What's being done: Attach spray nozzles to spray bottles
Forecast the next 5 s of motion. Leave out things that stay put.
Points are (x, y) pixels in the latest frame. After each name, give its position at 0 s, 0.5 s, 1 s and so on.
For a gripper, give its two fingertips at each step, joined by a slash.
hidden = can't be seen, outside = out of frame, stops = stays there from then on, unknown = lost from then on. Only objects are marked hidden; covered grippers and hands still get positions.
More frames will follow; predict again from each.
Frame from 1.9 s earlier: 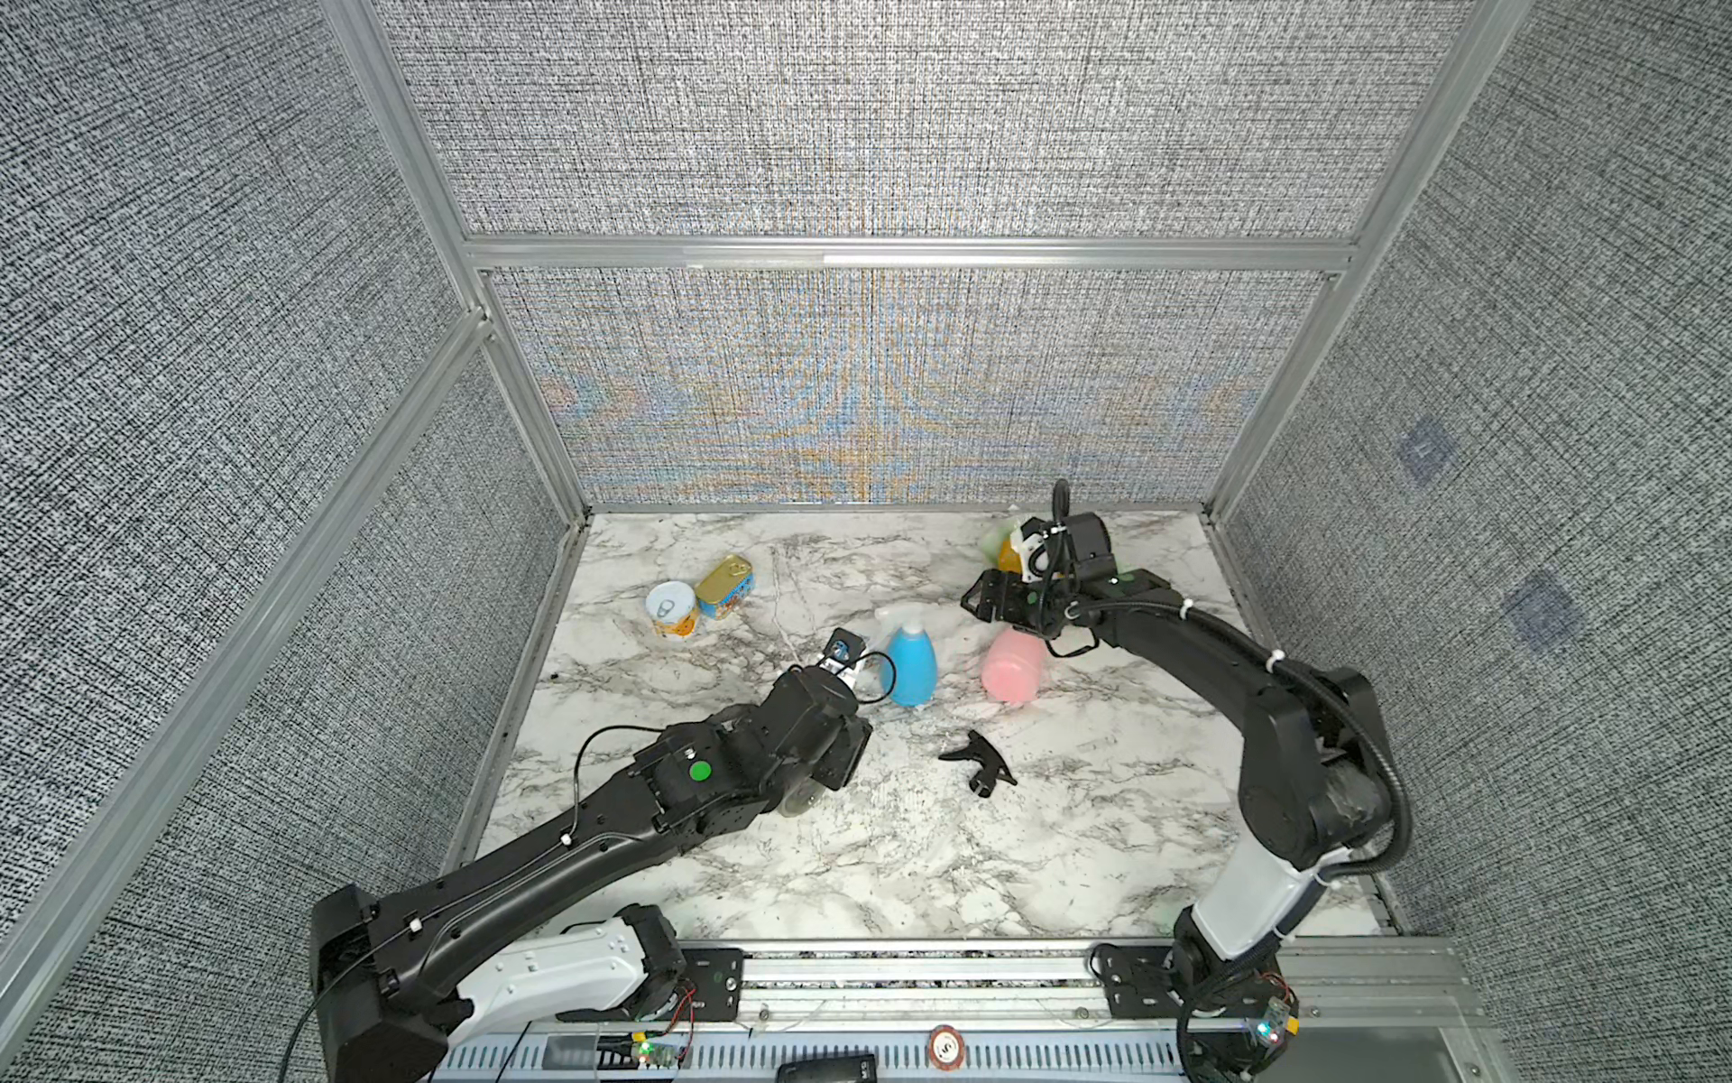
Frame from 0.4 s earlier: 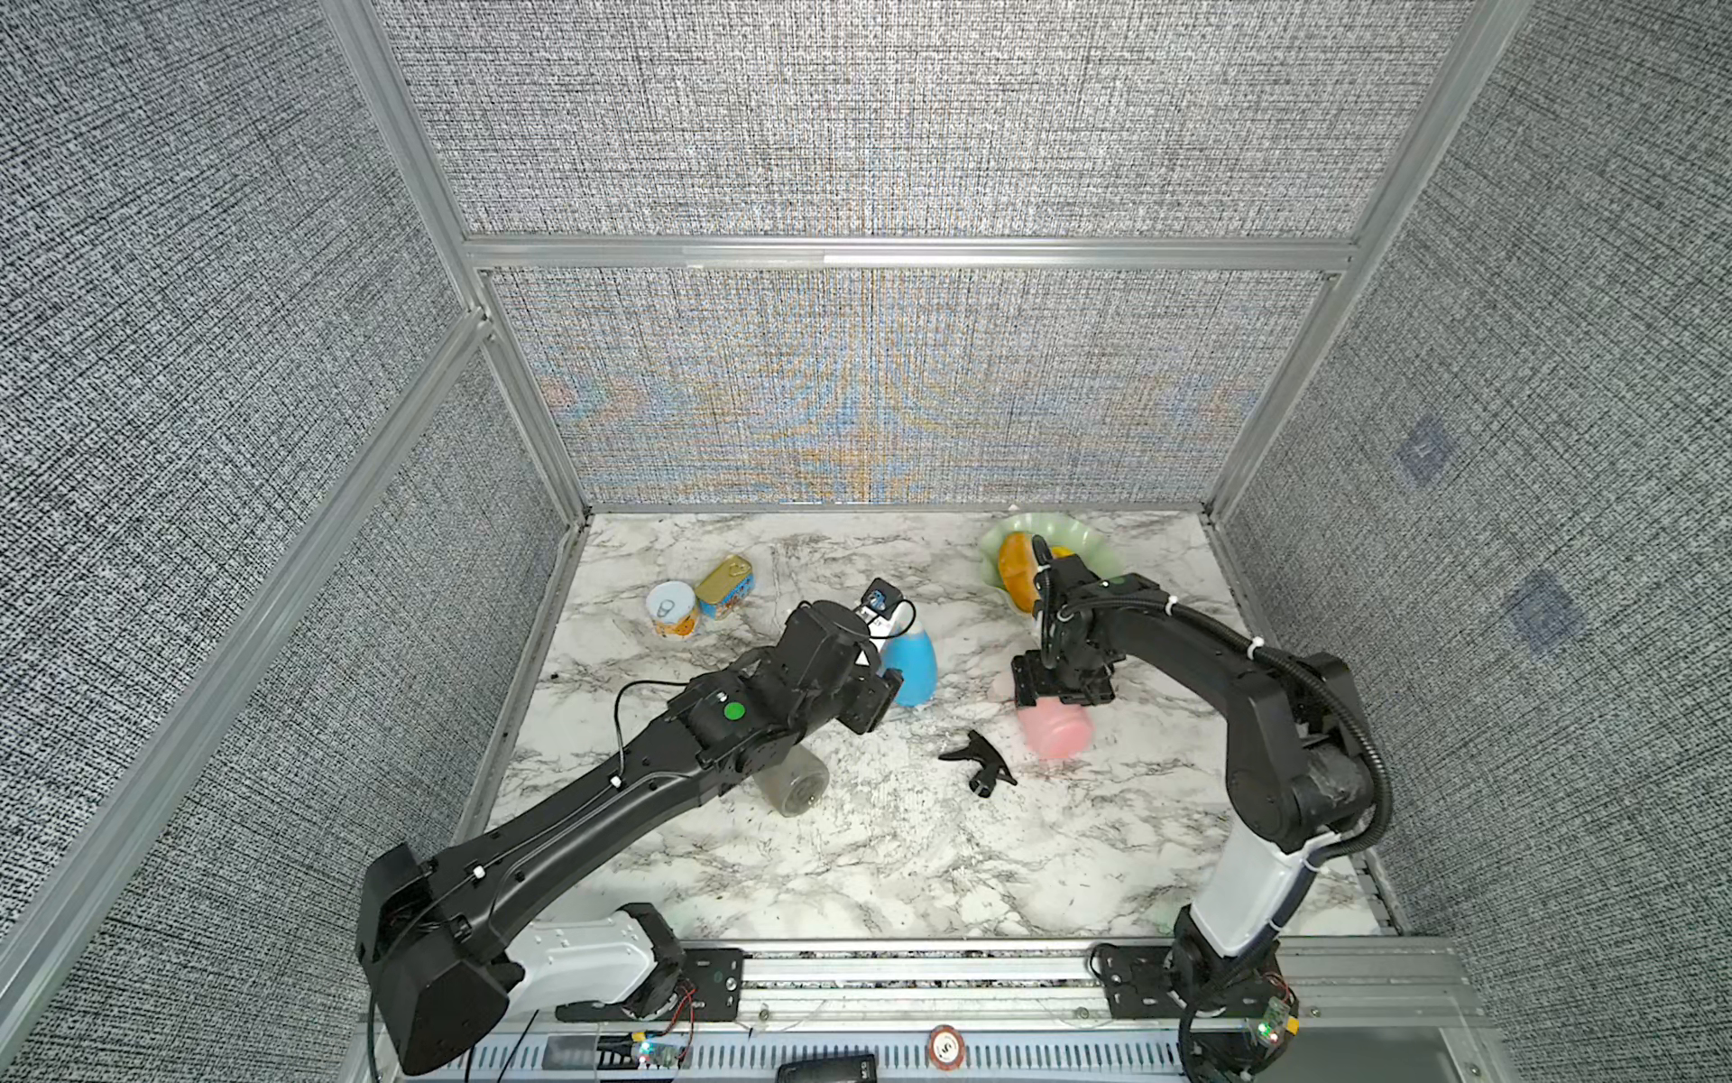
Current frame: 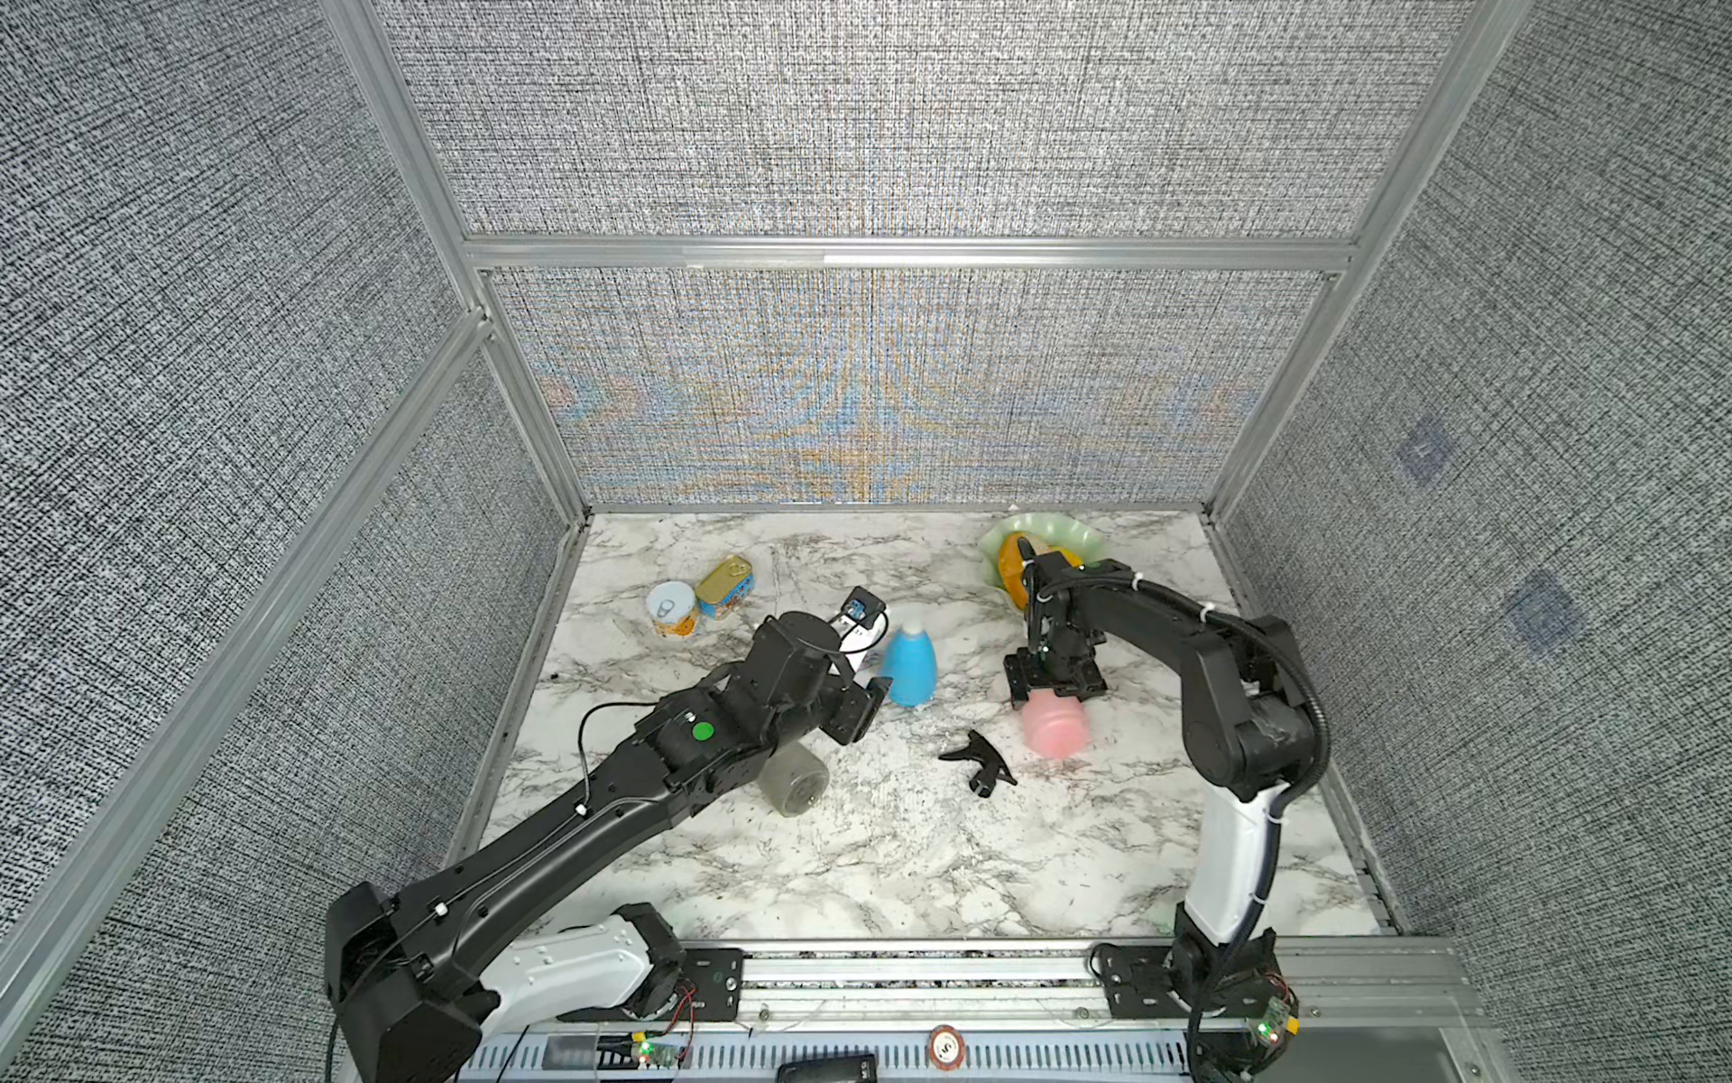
pink spray bottle: (1055, 720) (1058, 726) (1056, 706) (1039, 648) (985, 606) (970, 611) (956, 616) (916, 610) (867, 607) (841, 625) (838, 627)
robot's left gripper: (845, 650)/(888, 682) (843, 651)/(886, 682) (828, 627)/(880, 660) (878, 604)/(943, 656) (957, 614)/(1000, 684) (976, 621)/(1010, 680) (972, 626)/(1001, 676) (921, 605)/(963, 646) (864, 560)/(918, 608) (836, 588)/(892, 634) (842, 595)/(896, 642)
robot's right gripper: (1017, 705)/(1070, 701) (1023, 710)/(1073, 706) (1019, 686)/(1061, 685) (1005, 603)/(1047, 599) (952, 570)/(995, 554) (935, 594)/(976, 571) (923, 596)/(968, 570) (929, 596)/(980, 559) (1034, 619)/(1073, 621) (980, 760)/(1020, 772) (975, 768)/(999, 780)

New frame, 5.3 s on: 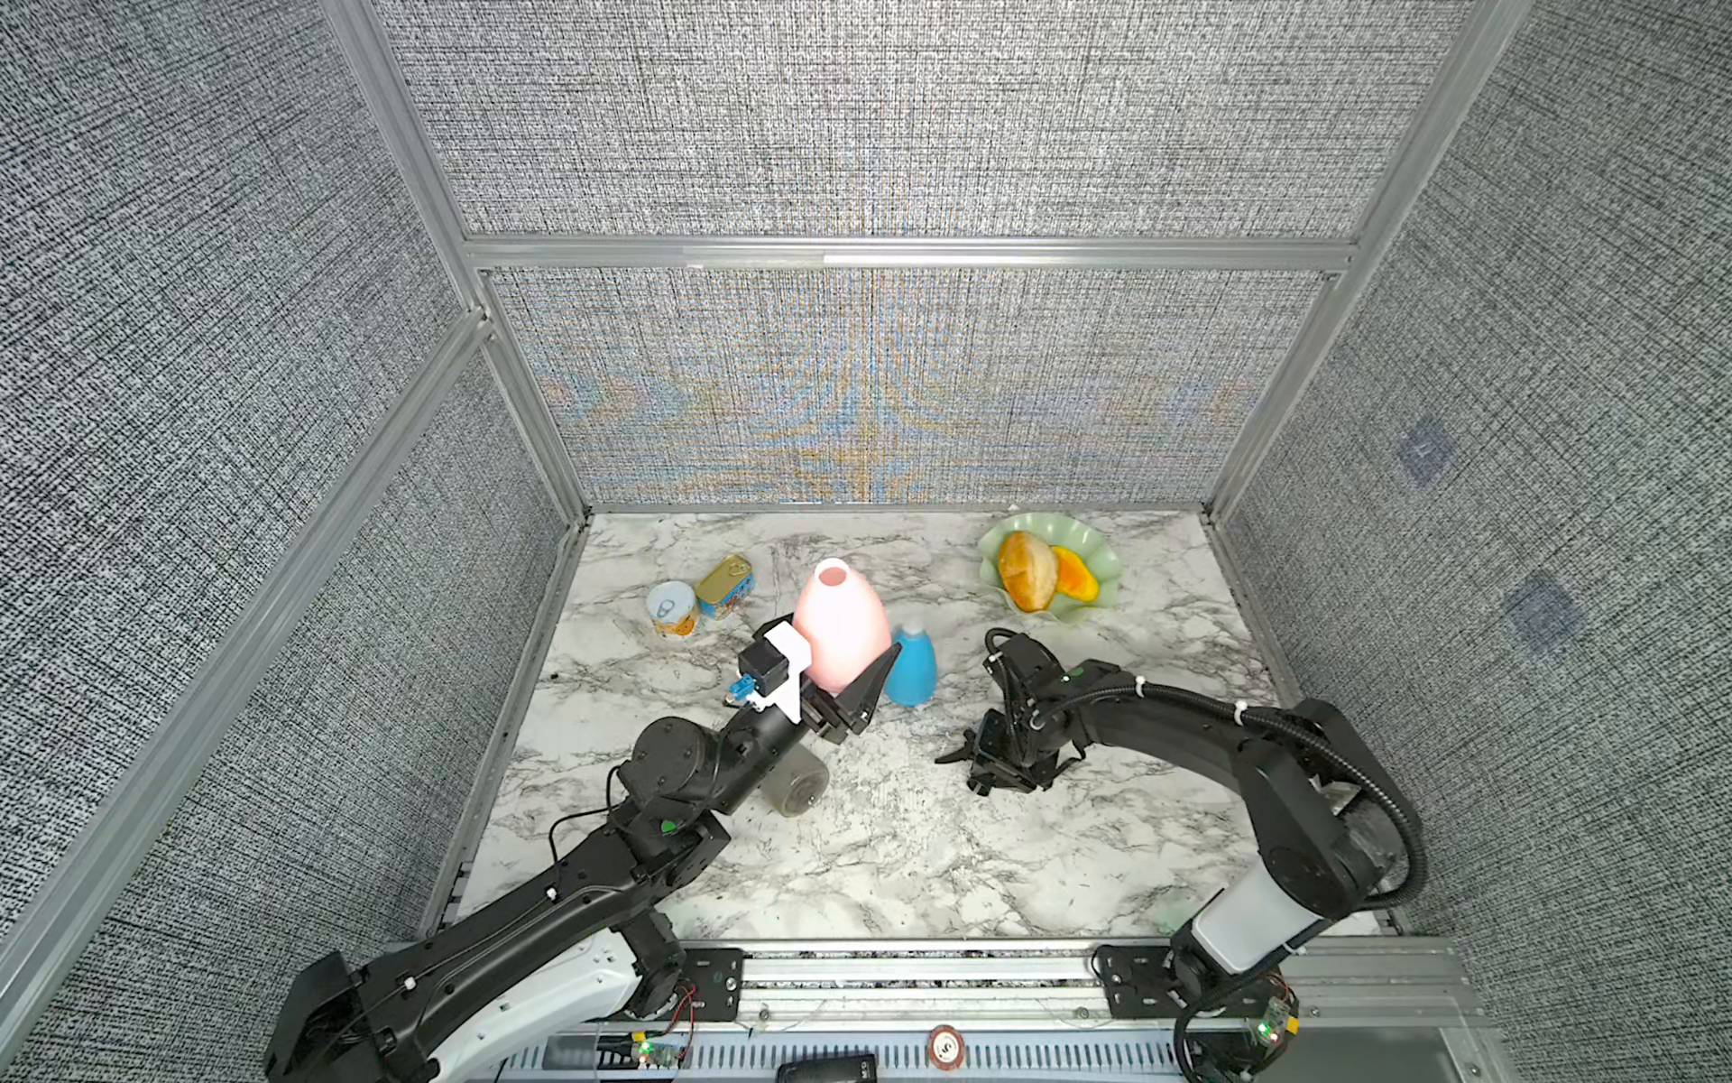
pink spray bottle: (842, 628) (845, 630) (852, 632) (864, 640) (881, 653) stops
black spray nozzle: (977, 758) (975, 751) (981, 725) (1007, 628) (1001, 502) (972, 483) (936, 479) (896, 533) (885, 549) stops
robot's left gripper: (843, 595)/(897, 643) (845, 596)/(898, 645) (850, 599)/(903, 646) (861, 609)/(912, 656) (886, 624)/(931, 673) stops
robot's right gripper: (972, 770)/(994, 783) (969, 771)/(989, 781) (984, 752)/(1002, 760) (1014, 635)/(1032, 638) (1012, 497)/(1034, 489) (981, 488)/(1003, 471) (942, 484)/(966, 465) (896, 552)/(919, 531) (883, 561)/(905, 542) (880, 567)/(900, 548) (881, 579)/(901, 562)

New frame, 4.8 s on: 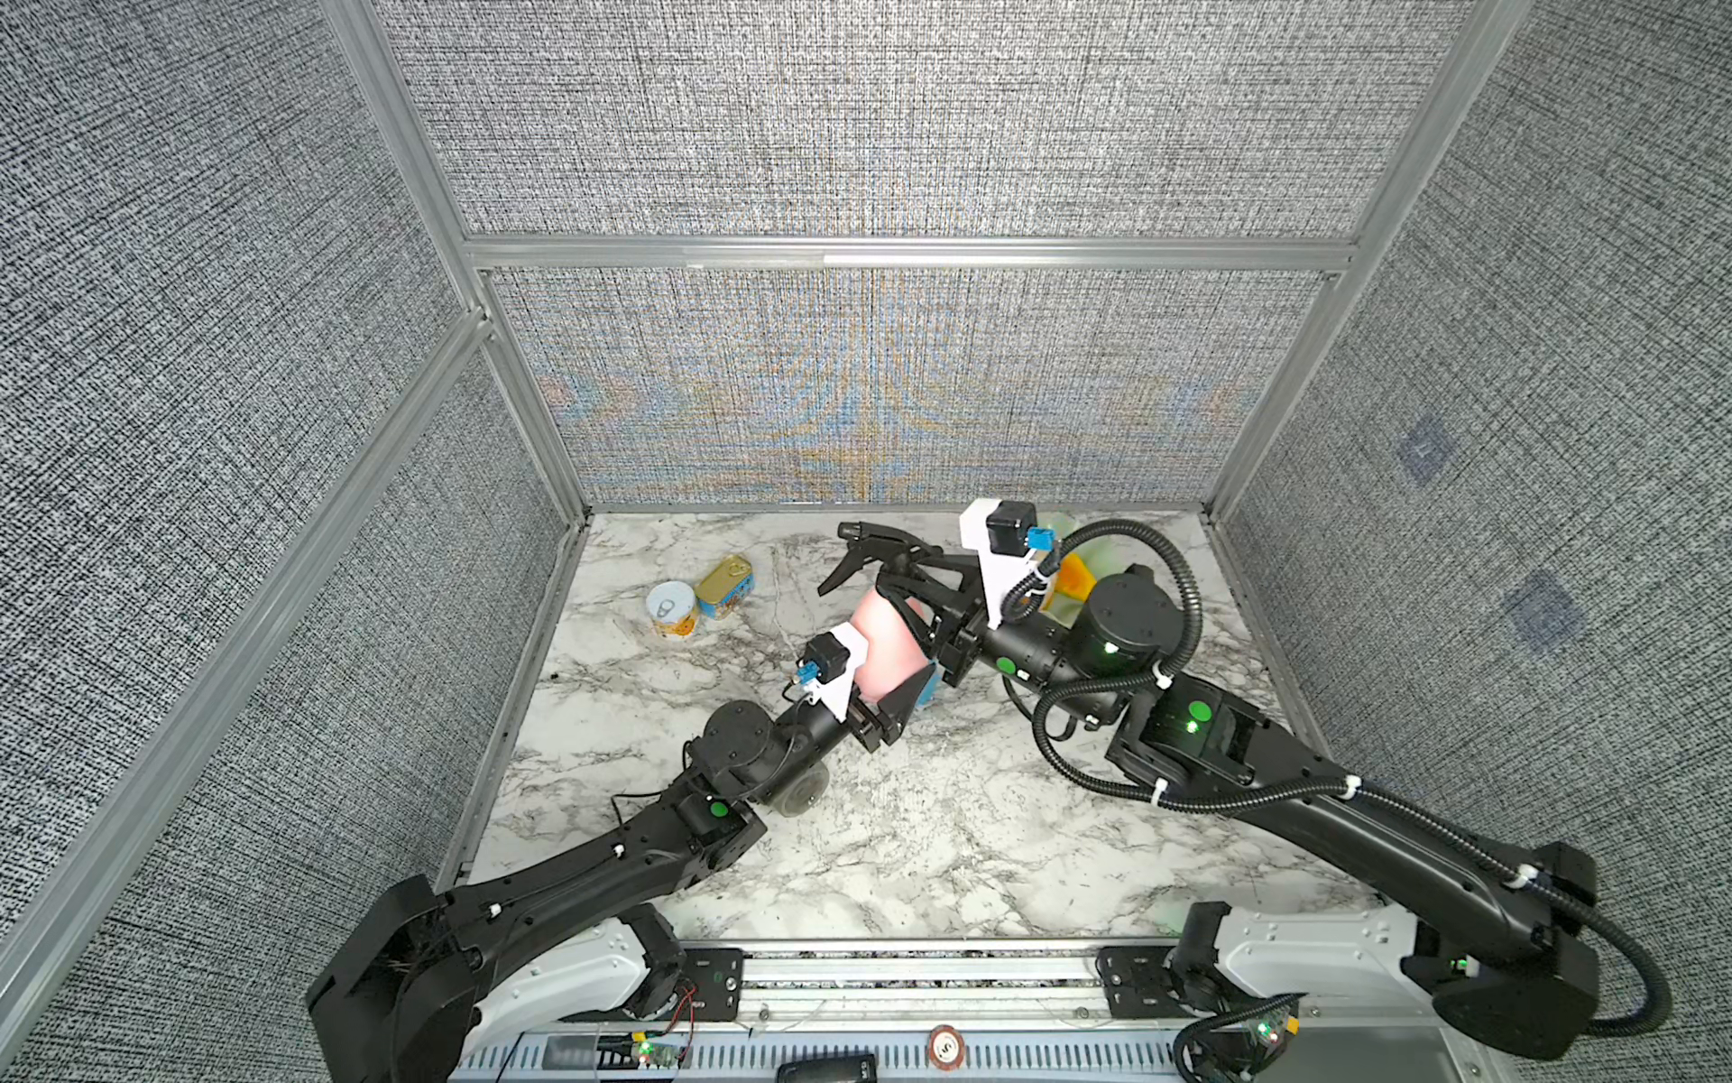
black spray nozzle: (877, 555) (883, 546) (882, 538) (885, 541) (895, 549) (904, 558) (915, 563) (917, 563) (925, 567) stops
robot's left gripper: (885, 620)/(931, 663) (873, 624)/(921, 659) (868, 620)/(917, 656) (868, 611)/(918, 648) (873, 610)/(922, 651) (896, 623)/(939, 673) (909, 628)/(948, 681) (911, 630)/(949, 685) (932, 642)/(964, 702) (926, 639)/(960, 695) (915, 630)/(954, 682)
robot's right gripper: (879, 580)/(897, 561) (867, 561)/(893, 552) (855, 572)/(896, 562) (836, 592)/(890, 570) (862, 630)/(910, 596) (943, 592)/(966, 551) (926, 615)/(928, 574) (960, 605)/(964, 562) (977, 586)/(973, 510) (970, 632)/(958, 554) (940, 675)/(925, 597)

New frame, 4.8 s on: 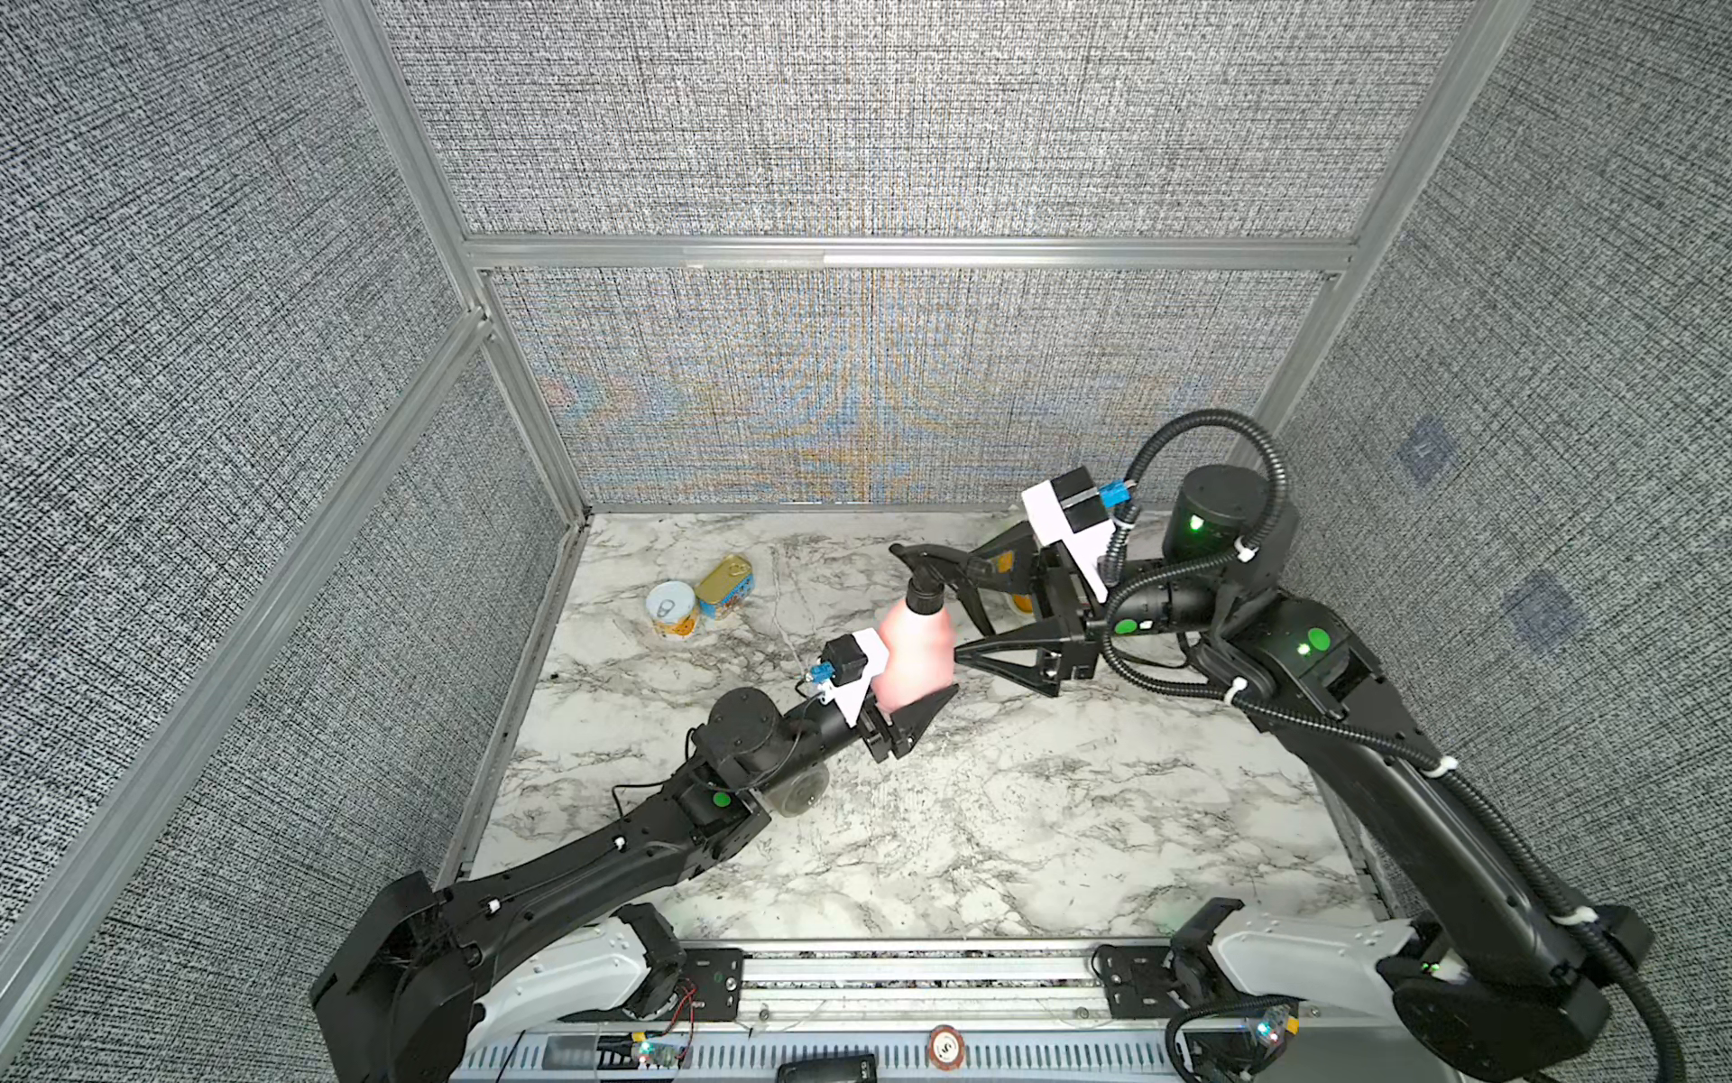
pink spray bottle: (912, 655) (912, 655) (912, 655) (910, 653) (908, 651) (902, 648) (892, 642) (882, 636) (885, 642) (907, 650) (916, 654)
black spray nozzle: (936, 574) (920, 571) (905, 568) (900, 563) (894, 558) (891, 554) (894, 550) (896, 547) (909, 552) (928, 577) (935, 574)
robot's left gripper: (918, 632)/(955, 685) (915, 630)/(954, 682) (915, 630)/(954, 682) (916, 631)/(954, 684) (916, 631)/(954, 683) (903, 621)/(946, 665) (871, 615)/(919, 649) (867, 604)/(917, 641) (893, 609)/(937, 656) (915, 618)/(953, 672) (926, 628)/(960, 683)
robot's right gripper: (955, 651)/(942, 575) (941, 683)/(933, 611) (935, 605)/(954, 552) (908, 602)/(917, 558) (903, 592)/(906, 580) (883, 582)/(894, 566) (864, 562)/(888, 558) (845, 566)/(900, 552) (898, 623)/(940, 586) (965, 640)/(1002, 573) (911, 615)/(927, 554)

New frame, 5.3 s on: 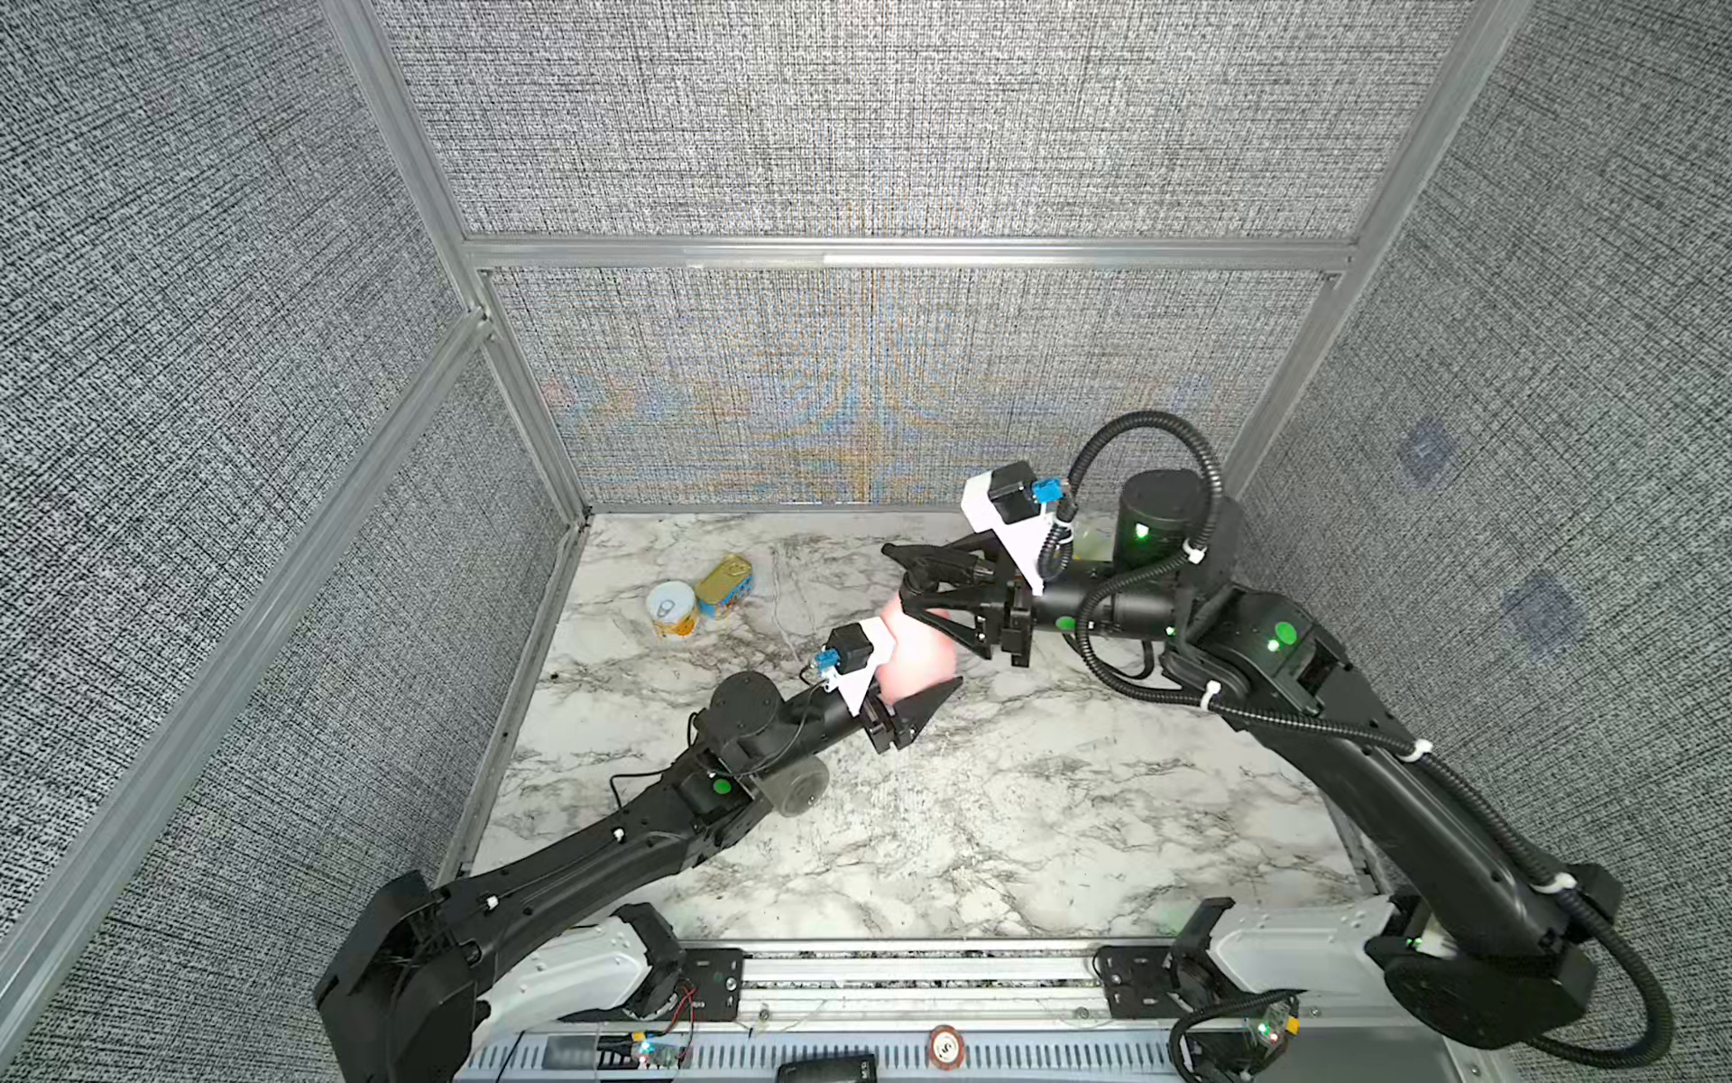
pink spray bottle: (917, 653) (909, 639) (871, 623) (868, 621) (869, 620) (890, 630) (916, 650) (927, 659) (928, 661) (928, 658) (915, 647)
black spray nozzle: (934, 571) (926, 555) (888, 541) (888, 545) (890, 548) (909, 562) (935, 583) (942, 595) (939, 598) (939, 592) (928, 577)
robot's left gripper: (923, 624)/(959, 677) (917, 618)/(956, 668) (874, 601)/(922, 637) (850, 598)/(901, 629) (861, 593)/(912, 629) (890, 607)/(933, 651) (937, 632)/(967, 688) (944, 639)/(971, 697) (945, 643)/(972, 700) (945, 644)/(972, 700) (924, 636)/(957, 688)
robot's right gripper: (903, 602)/(915, 562) (896, 581)/(903, 565) (863, 555)/(886, 546) (851, 546)/(884, 541) (863, 599)/(924, 562) (991, 571)/(1012, 554) (946, 612)/(959, 578) (929, 616)/(941, 577) (925, 601)/(938, 563) (925, 589)/(933, 569) (912, 588)/(918, 570)

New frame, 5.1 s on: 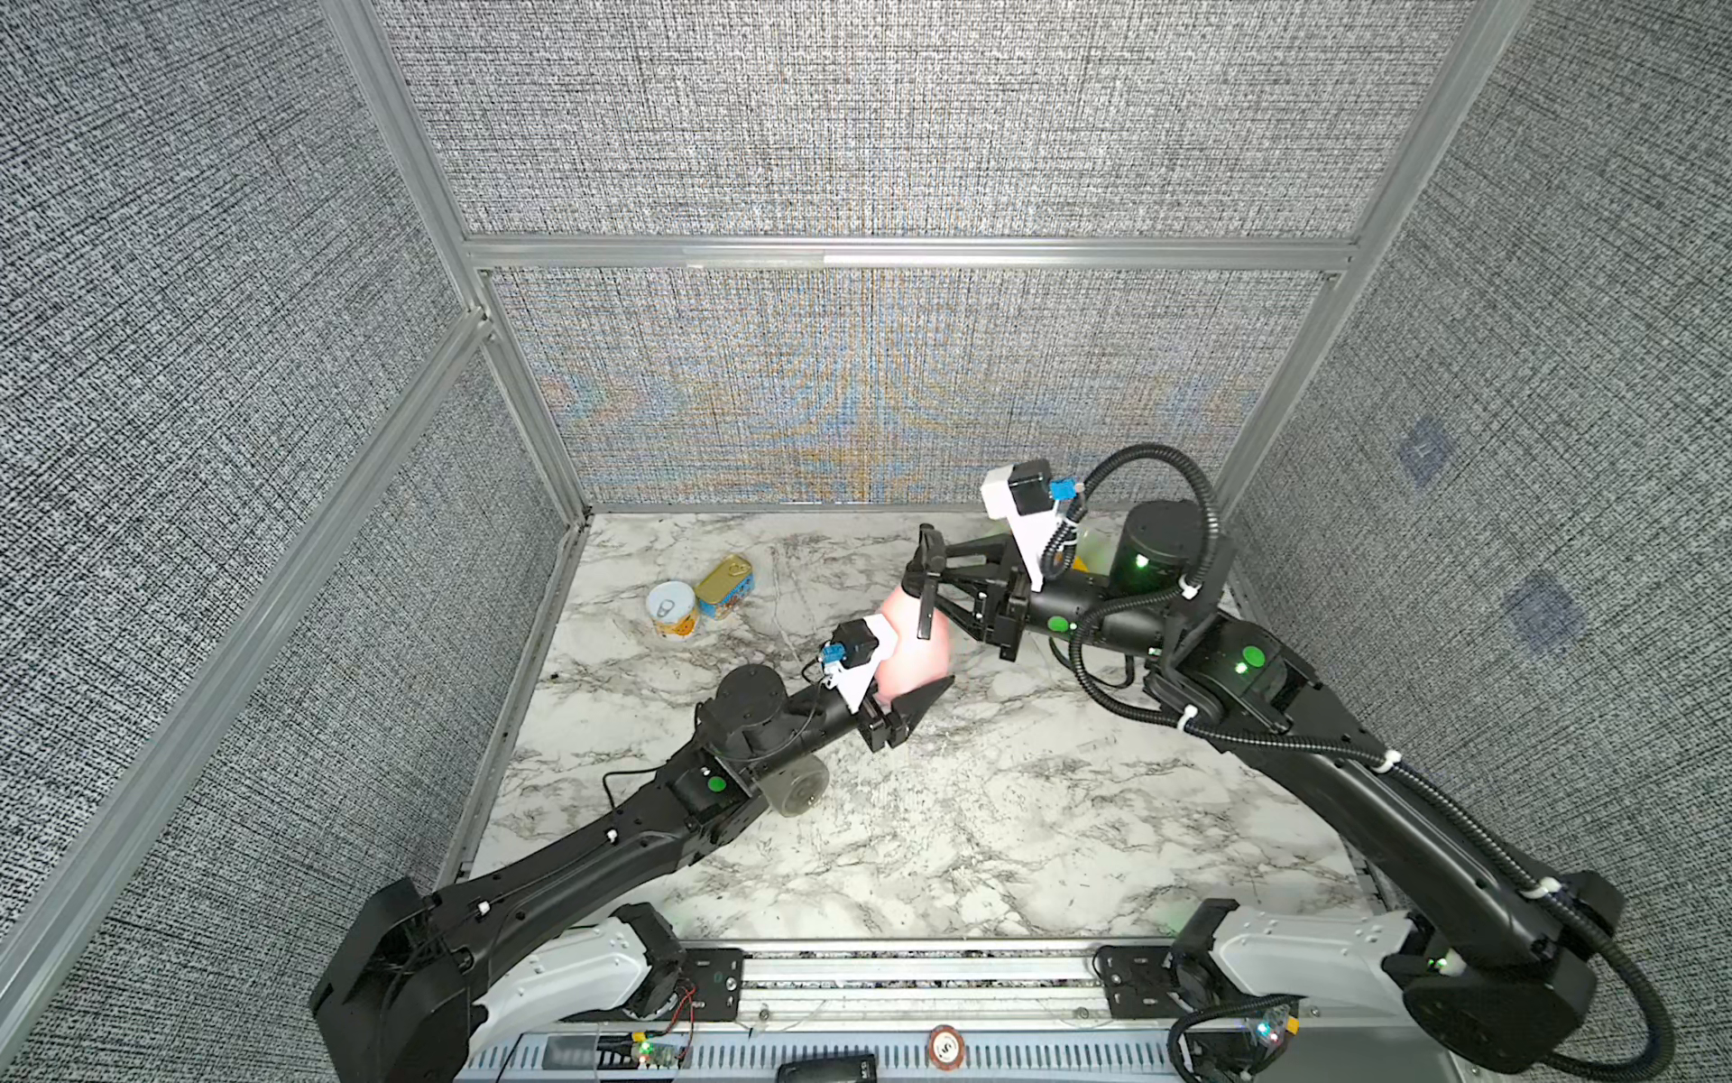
pink spray bottle: (912, 644) (894, 617) (878, 594) (871, 589) (877, 588) (888, 588) (901, 595) (920, 608) (934, 621) (936, 623) (912, 603)
black spray nozzle: (926, 574) (906, 545) (888, 520) (879, 514) (883, 514) (889, 514) (897, 516) (913, 524) (926, 530) (928, 526) (902, 501)
robot's left gripper: (917, 627)/(953, 677) (879, 589)/(926, 625) (867, 583)/(916, 615) (862, 566)/(914, 596) (866, 562)/(918, 593) (876, 562)/(926, 596) (899, 569)/(946, 610) (936, 587)/(973, 638) (950, 596)/(983, 651) (954, 601)/(985, 656) (928, 584)/(968, 631)
robot's right gripper: (904, 581)/(913, 565) (878, 539)/(900, 534) (884, 529)/(908, 532) (865, 527)/(903, 528) (858, 547)/(911, 542) (869, 592)/(926, 573) (961, 597)/(1001, 563) (939, 568)/(955, 516) (923, 568)/(928, 527) (923, 551)/(924, 537) (889, 539)/(901, 522)

